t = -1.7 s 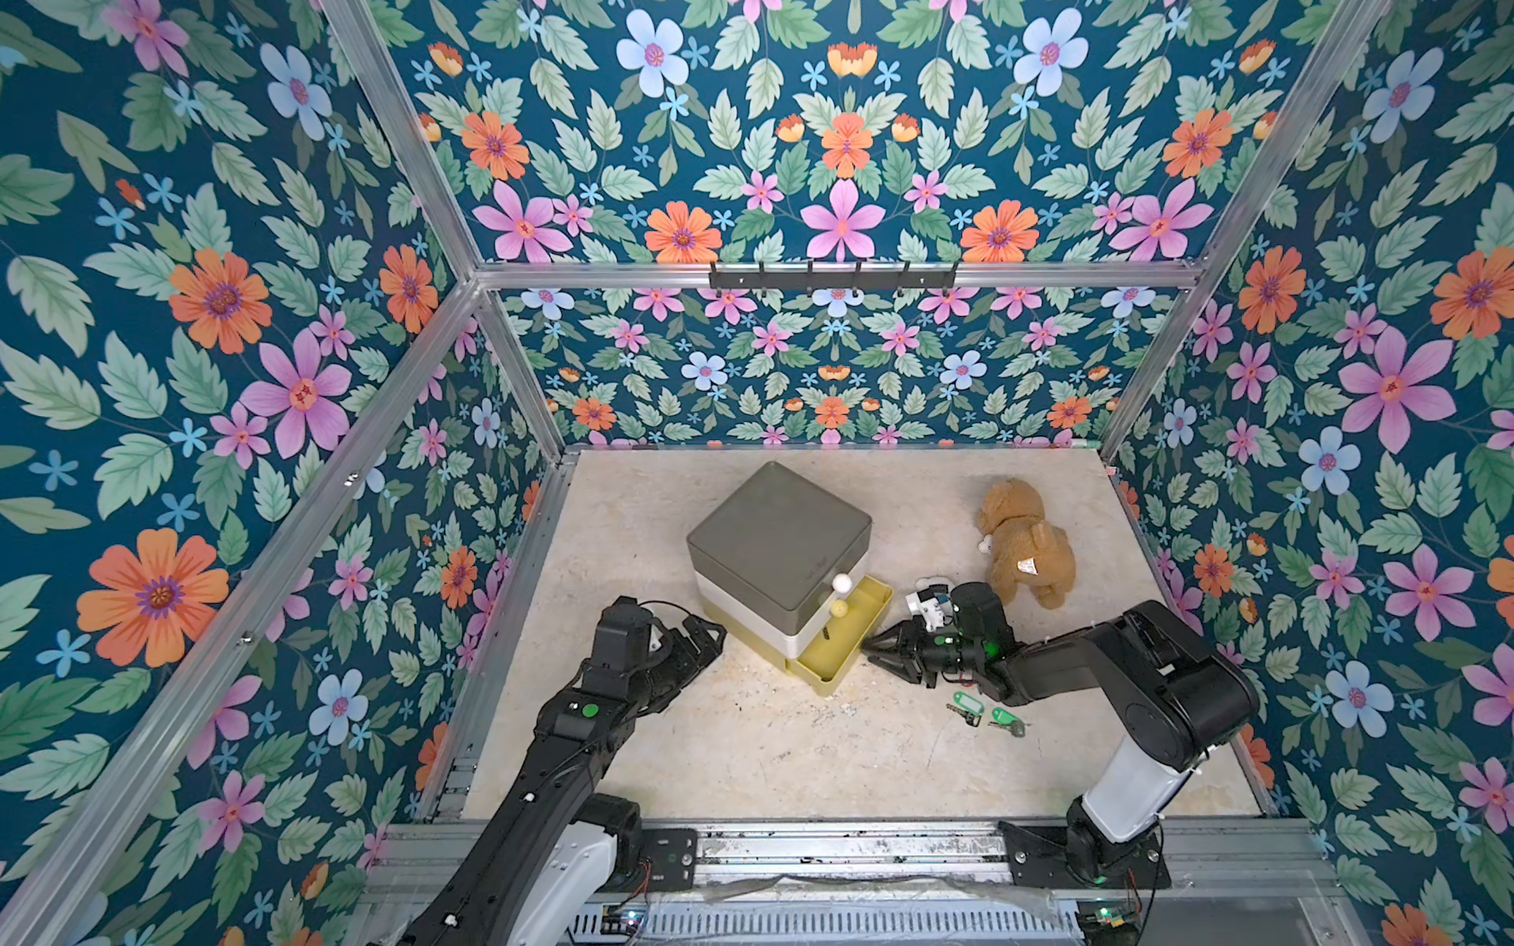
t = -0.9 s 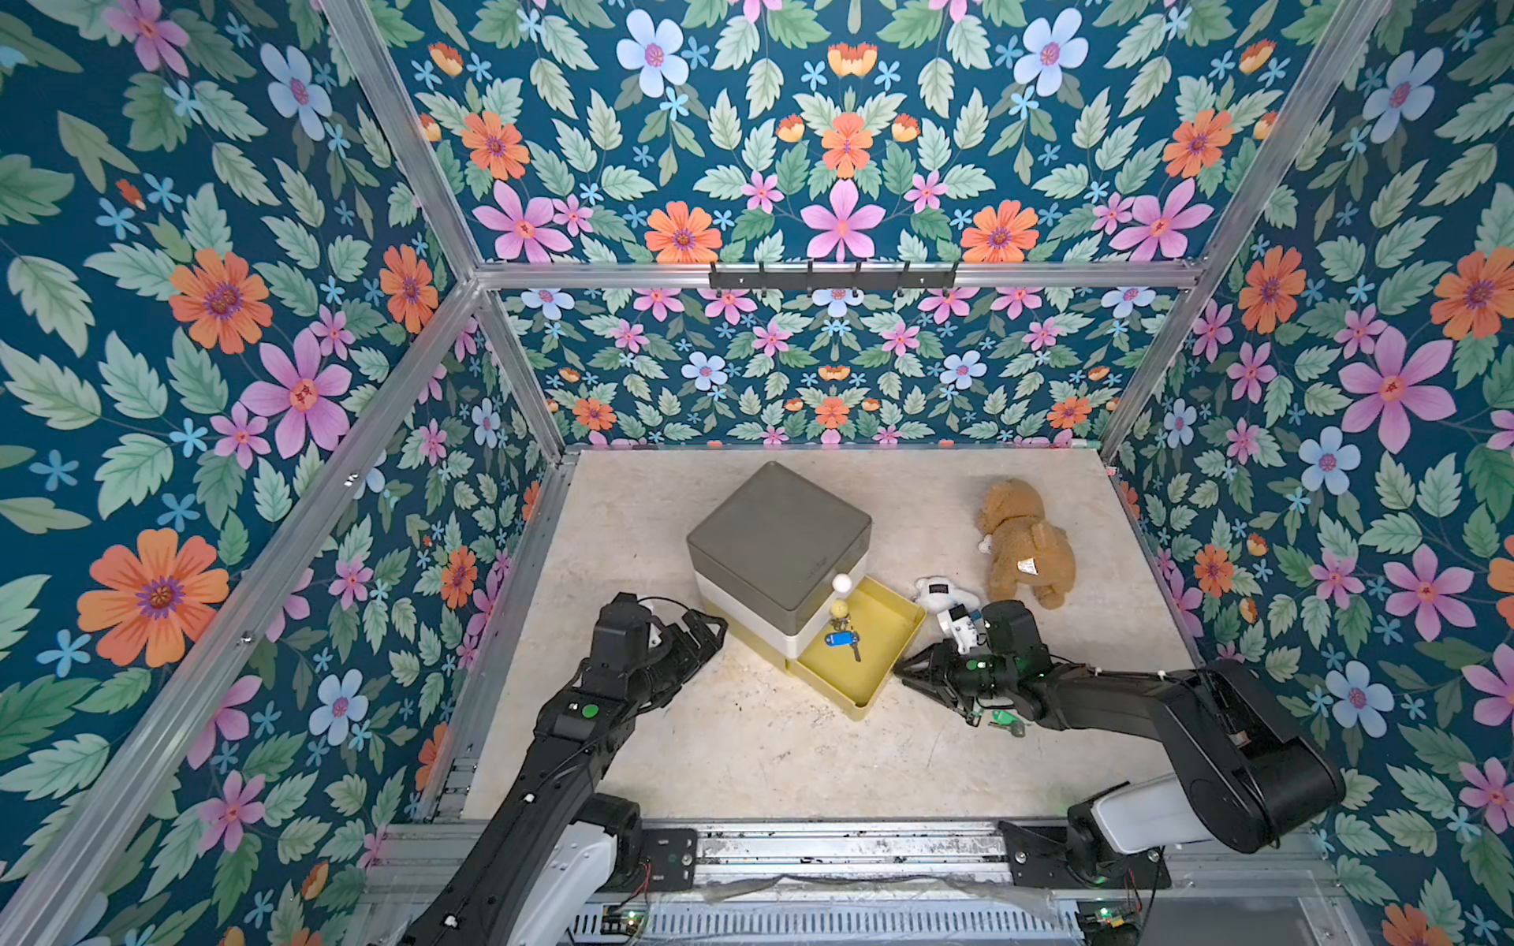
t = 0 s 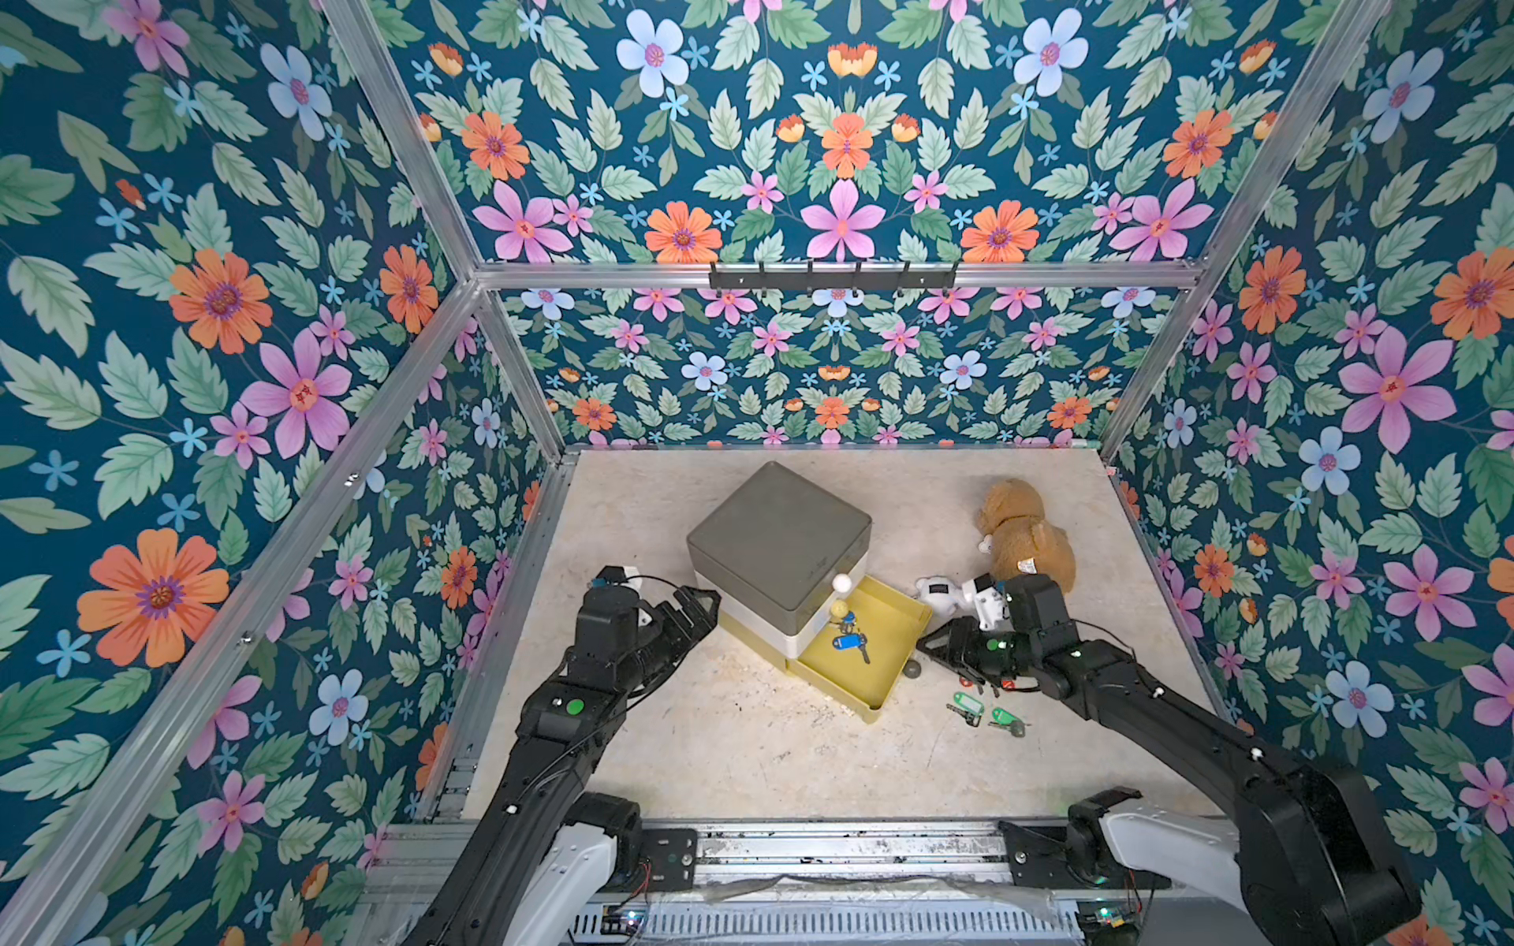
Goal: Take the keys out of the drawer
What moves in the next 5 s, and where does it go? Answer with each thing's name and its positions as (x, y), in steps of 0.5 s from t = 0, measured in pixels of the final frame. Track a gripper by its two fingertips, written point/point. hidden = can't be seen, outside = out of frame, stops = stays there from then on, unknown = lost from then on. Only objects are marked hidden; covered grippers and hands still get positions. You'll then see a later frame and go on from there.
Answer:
key with blue tag: (845, 624) (845, 624) (845, 624) (845, 624) (845, 624) (845, 624) (845, 624) (857, 621) (871, 616) (887, 609) (911, 594)
left gripper: (705, 591)/(719, 605) (747, 549)/(759, 563) (780, 516)/(790, 530) (780, 520)/(789, 534) (779, 524)/(788, 538) (778, 526)/(788, 540) (778, 527)/(788, 542) (778, 528)/(787, 543) (776, 533)/(782, 551) (783, 536)/(774, 572) (821, 546)/(802, 591)
right gripper: (918, 643)/(930, 657) (889, 629)/(899, 640) (864, 617)/(874, 627) (856, 618)/(865, 628) (848, 619)/(857, 629) (846, 620)/(853, 627) (848, 620)/(853, 624) (861, 614)/(865, 619) (871, 608)/(875, 613) (884, 597)/(889, 601) (906, 577)/(911, 582)

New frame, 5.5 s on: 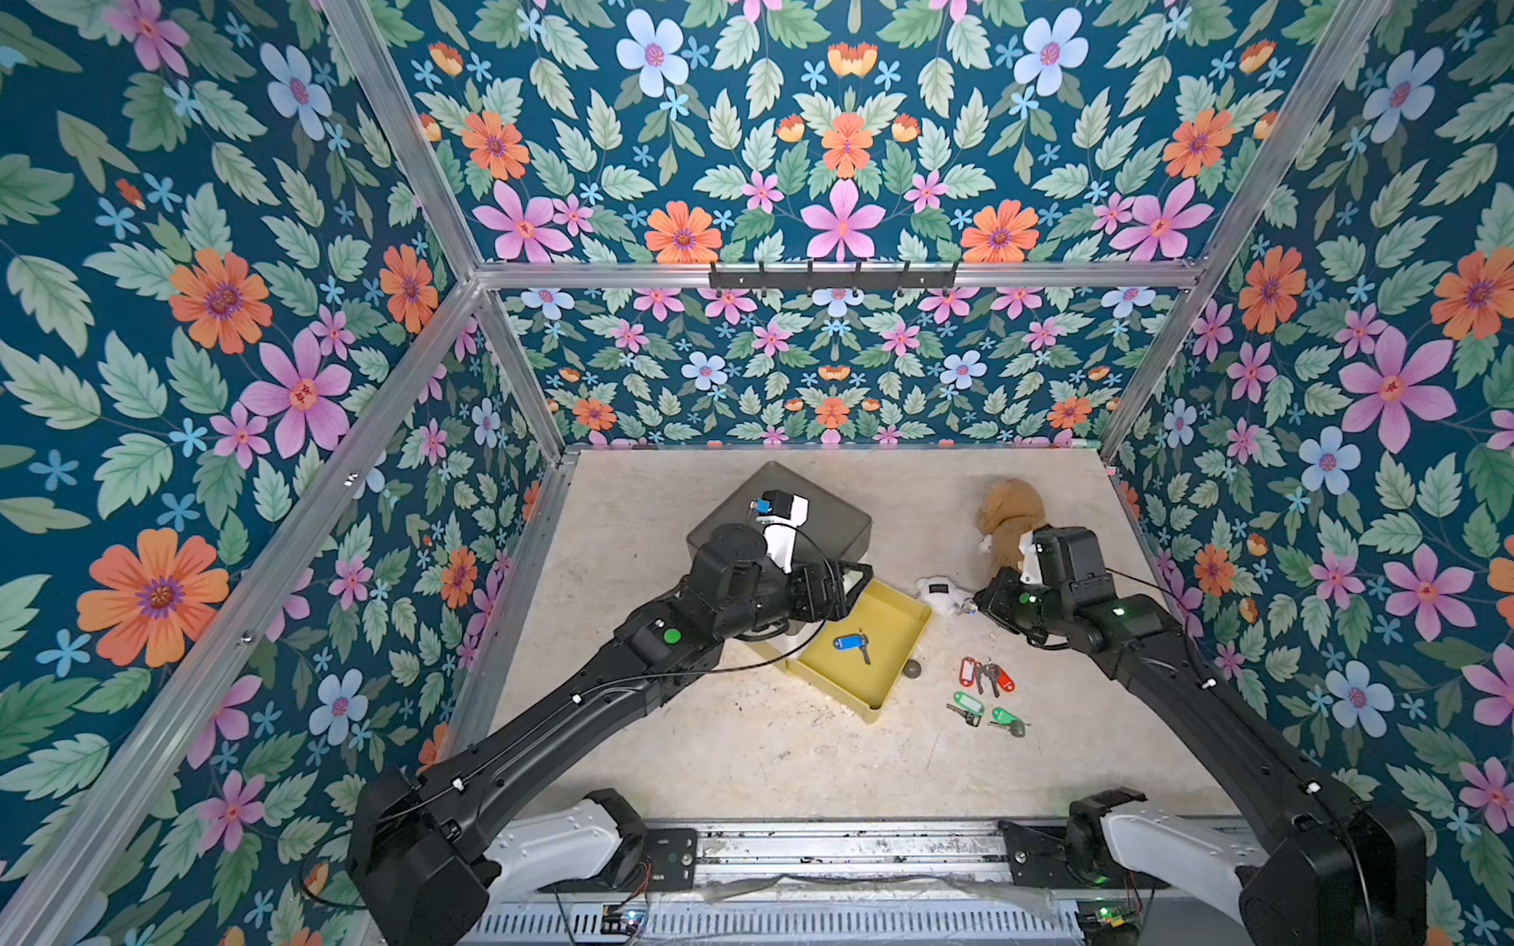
key with blue tag: (970, 608) (975, 636) stops
left gripper: (871, 568)/(847, 610) (899, 584)/(875, 629) (904, 589)/(878, 631) (905, 591)/(879, 633) (905, 593)/(881, 635) (897, 590)/(875, 633) (873, 581)/(857, 626) (849, 572)/(839, 619) (827, 568)/(822, 617) (819, 569)/(815, 621) (813, 572)/(810, 624)
right gripper: (972, 598)/(977, 603) (975, 629)/(979, 634) (968, 629)/(972, 634) (972, 632)/(979, 639) (977, 635)/(985, 645) (967, 630)/(977, 642) (937, 613)/(947, 626) (907, 597)/(917, 611) (875, 613)/(884, 623) (859, 627)/(868, 636) (853, 631)/(862, 640)

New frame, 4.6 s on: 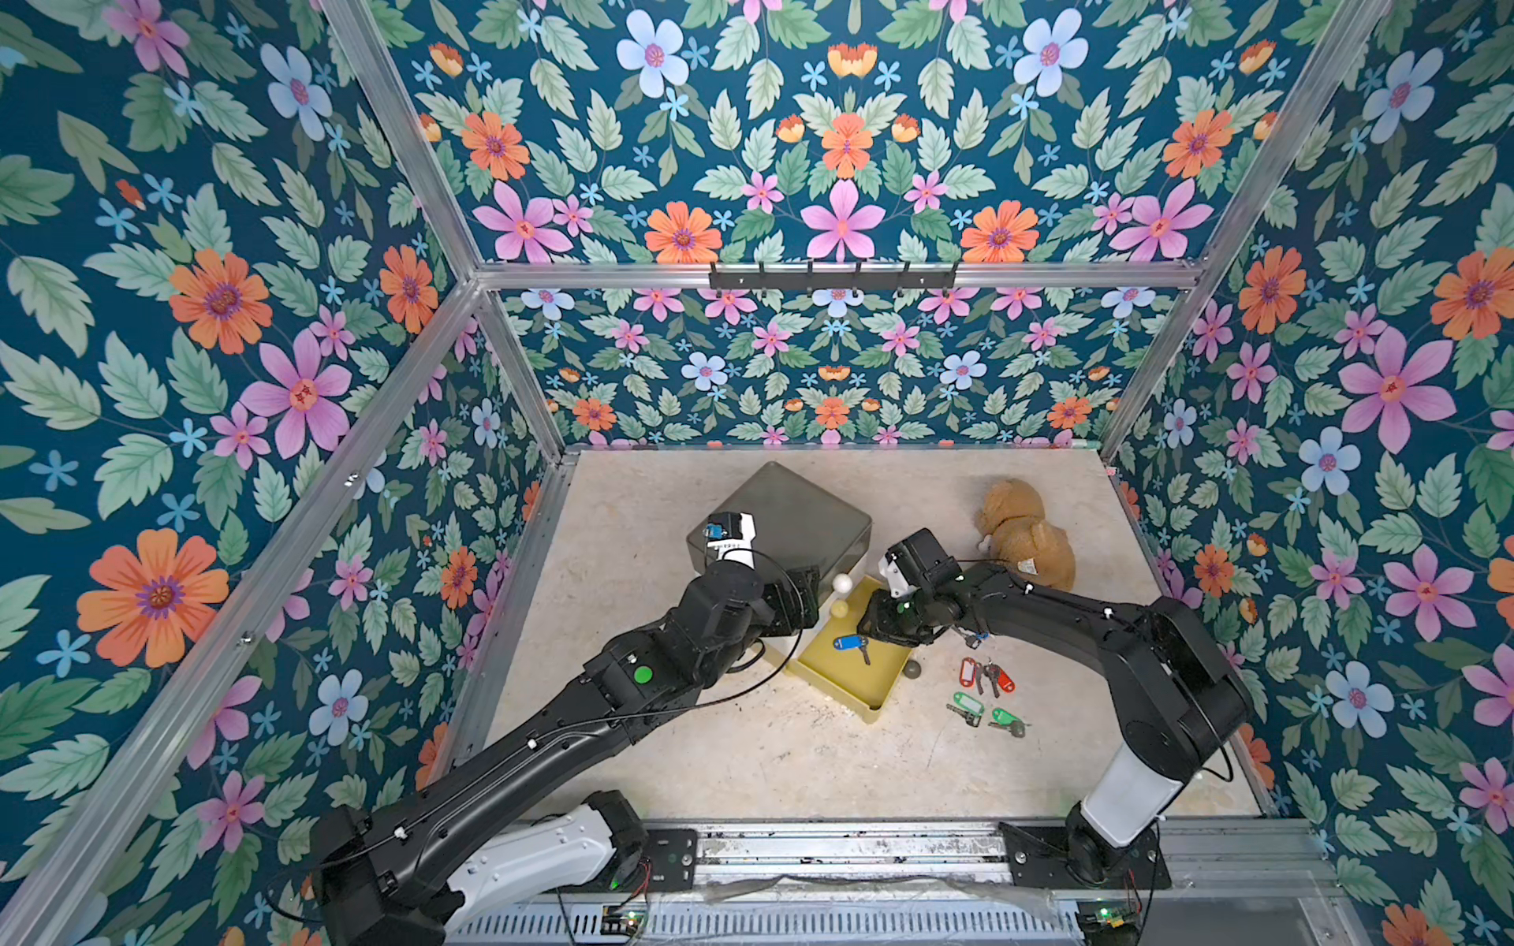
key with blue tag: (852, 643) (852, 643) (852, 643) (852, 643) (857, 637) (884, 616) (952, 599) (1003, 622) (1001, 636) stops
left gripper: (818, 570)/(814, 622) (811, 572)/(809, 624) (809, 572)/(807, 627) (809, 572)/(807, 627) (813, 573)/(810, 627) (835, 577)/(827, 627) (873, 579)/(855, 627) (914, 594)/(892, 638) (927, 605)/(904, 648) stops
right gripper: (856, 629)/(866, 639) (852, 631)/(861, 641) (852, 631)/(861, 641) (856, 634)/(861, 639) (863, 625)/(868, 630) (885, 604)/(889, 609) (956, 588)/(960, 592) (1005, 611)/(1010, 615) (1003, 624)/(1008, 629) (1007, 630)/(1012, 636) (1013, 634)/(1017, 641)

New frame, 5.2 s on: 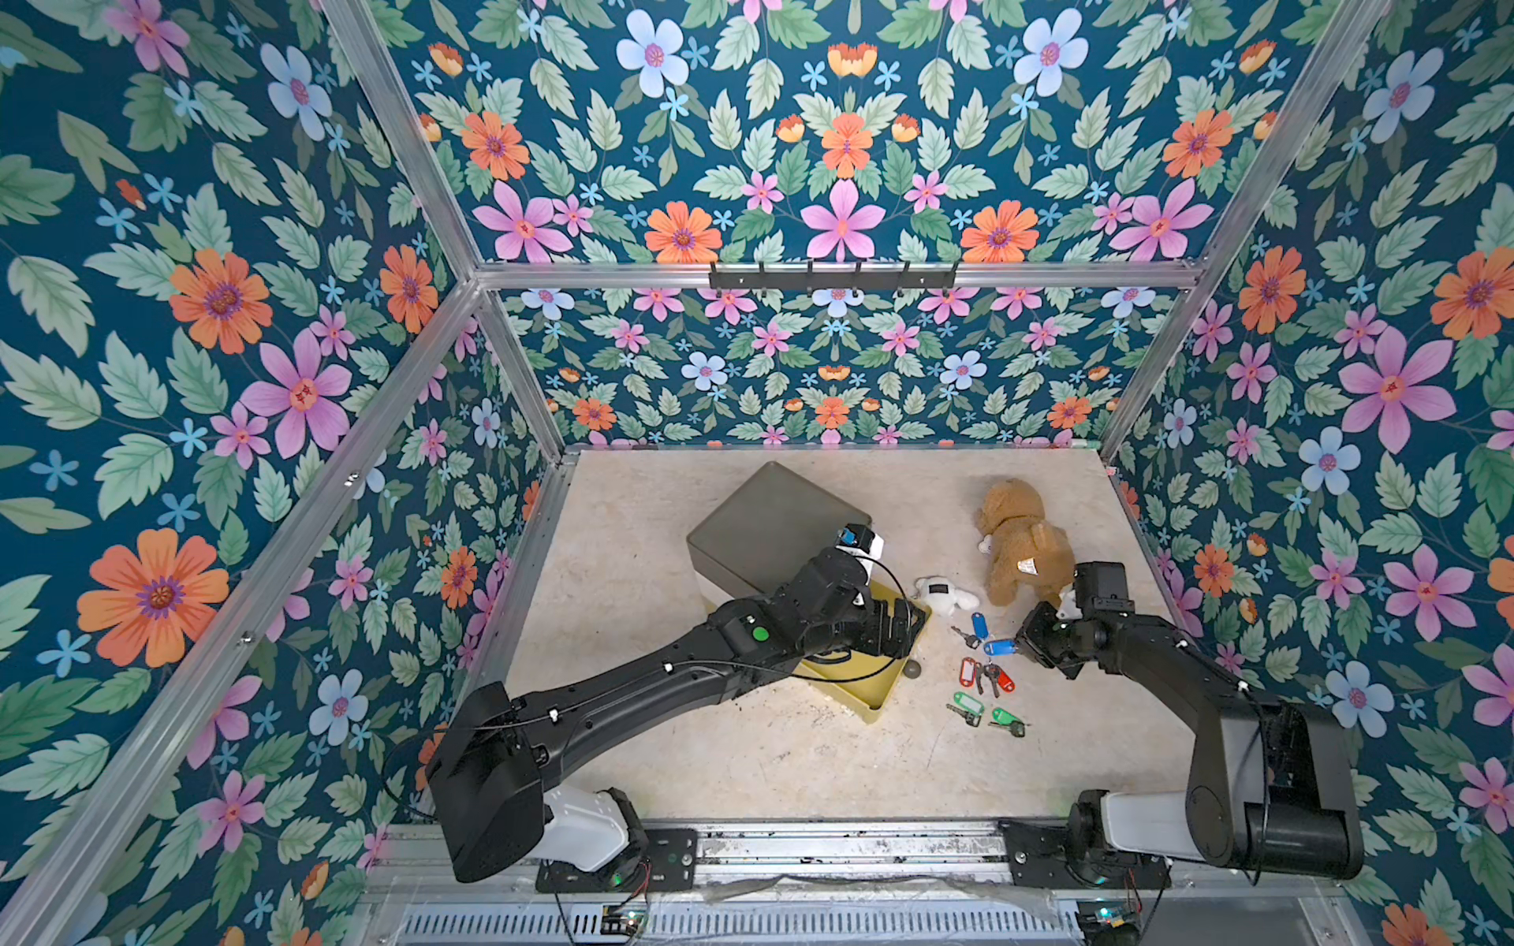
yellow drawer: (854, 643) (854, 643) (854, 643) (854, 643) (854, 643) (853, 643) (849, 641) (845, 639) (834, 633) (823, 627) (812, 621)
left gripper: (927, 613)/(904, 655) (927, 609)/(904, 651) (886, 579)/(871, 624) (836, 550)/(831, 598) (817, 554)/(817, 602) (816, 561)/(816, 608) (817, 562)/(817, 609) (818, 563)/(818, 610) (813, 565)/(813, 613) (807, 568)/(807, 615) (798, 570)/(798, 619)
right gripper: (1015, 636)/(1020, 643) (1011, 619)/(1030, 642) (982, 616)/(1003, 640) (947, 624)/(968, 644) (929, 646)/(946, 661) (921, 654)/(935, 669) (911, 651)/(924, 665) (901, 648)/(913, 662) (891, 640)/(904, 655) (880, 631)/(894, 648) (868, 625)/(882, 642)

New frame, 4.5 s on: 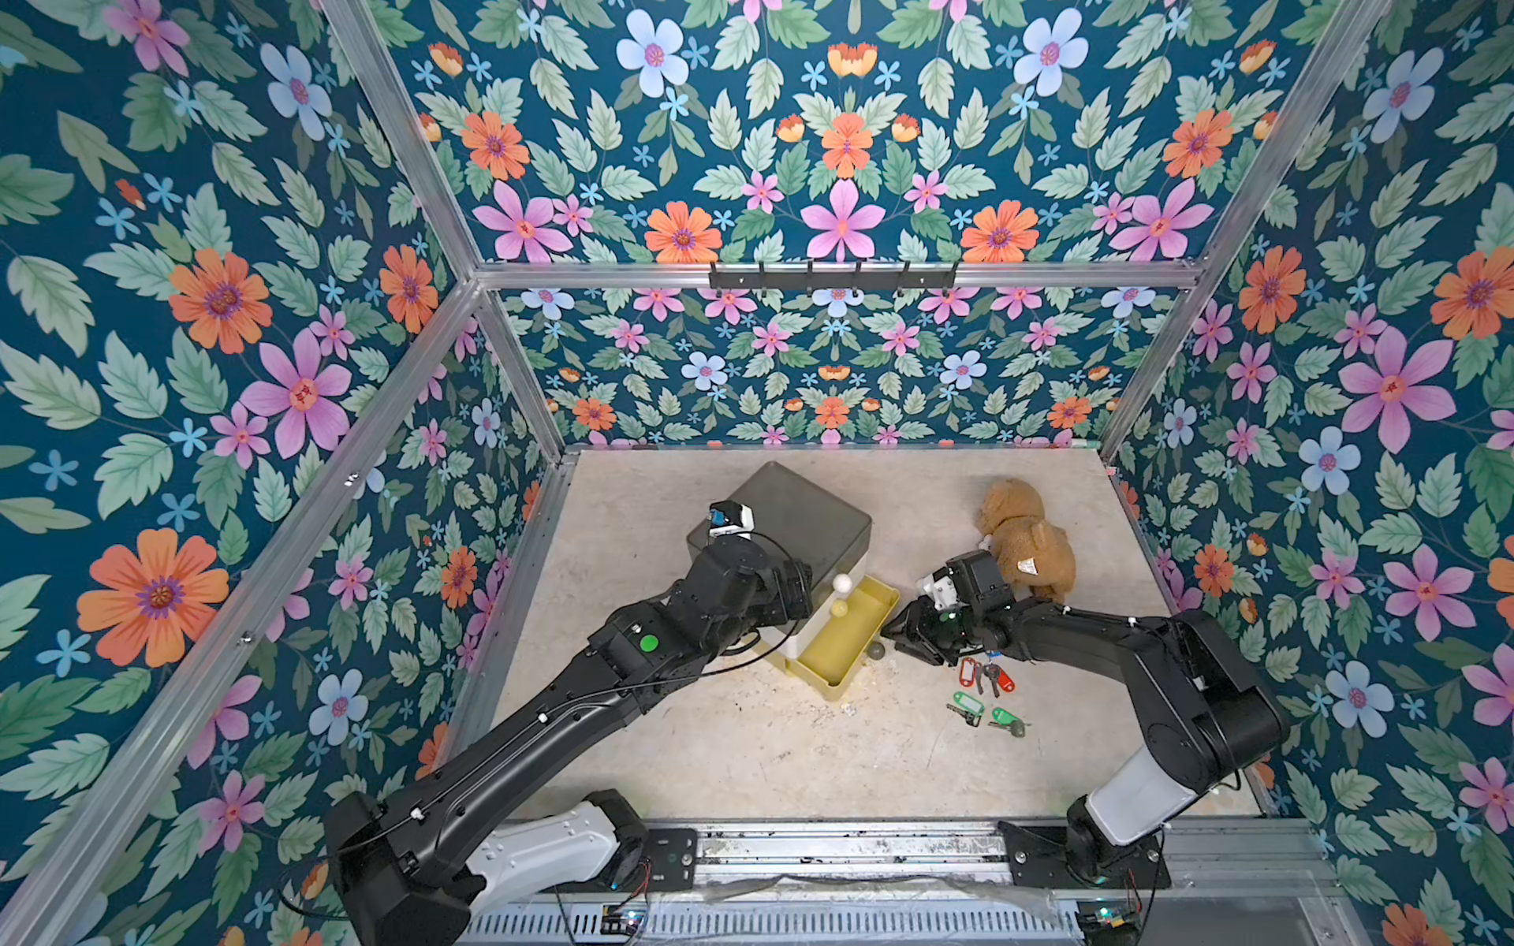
yellow drawer: (823, 627) (812, 621) (802, 616) (792, 611) stops
left gripper: (807, 568)/(807, 615) (798, 570)/(798, 619) (789, 572)/(789, 623) (782, 574)/(782, 626) (775, 578)/(775, 631) (768, 581)/(768, 633) (761, 584)/(765, 634) (651, 628)/(729, 614) (605, 633)/(699, 607) (591, 620)/(674, 605) (598, 611)/(675, 602)
right gripper: (880, 631)/(894, 648) (868, 625)/(882, 642) (856, 619)/(870, 635) (848, 610)/(861, 629) (847, 608)/(859, 627) (860, 596)/(874, 613) (903, 586)/(917, 603) (998, 552)/(1014, 588) (1036, 554)/(1042, 599) (1048, 570)/(1041, 620) (1048, 572)/(1038, 622)

